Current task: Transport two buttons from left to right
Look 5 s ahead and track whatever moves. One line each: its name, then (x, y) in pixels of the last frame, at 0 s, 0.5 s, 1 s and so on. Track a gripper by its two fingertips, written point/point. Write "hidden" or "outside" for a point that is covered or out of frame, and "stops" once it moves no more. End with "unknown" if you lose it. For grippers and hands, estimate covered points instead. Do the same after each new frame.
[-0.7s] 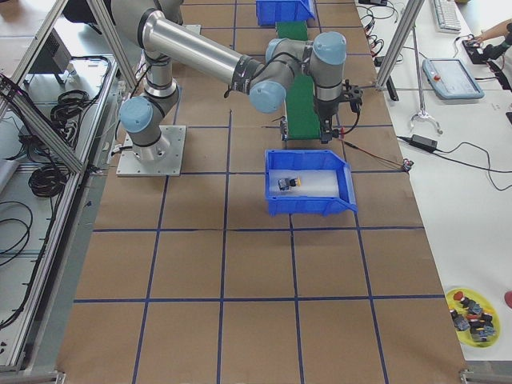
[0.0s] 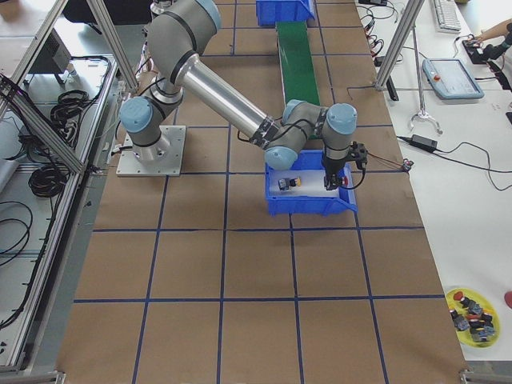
red-capped push button: (337, 181) (331, 182) (324, 184) (318, 185) stops
robot's right gripper: (329, 180)/(330, 189) (321, 183)/(322, 192) (313, 183)/(314, 192) (316, 173)/(317, 193) (324, 160)/(326, 181) (332, 113)/(337, 133) (316, 66)/(318, 85) (289, 46)/(288, 63) (278, 48)/(276, 65) stops

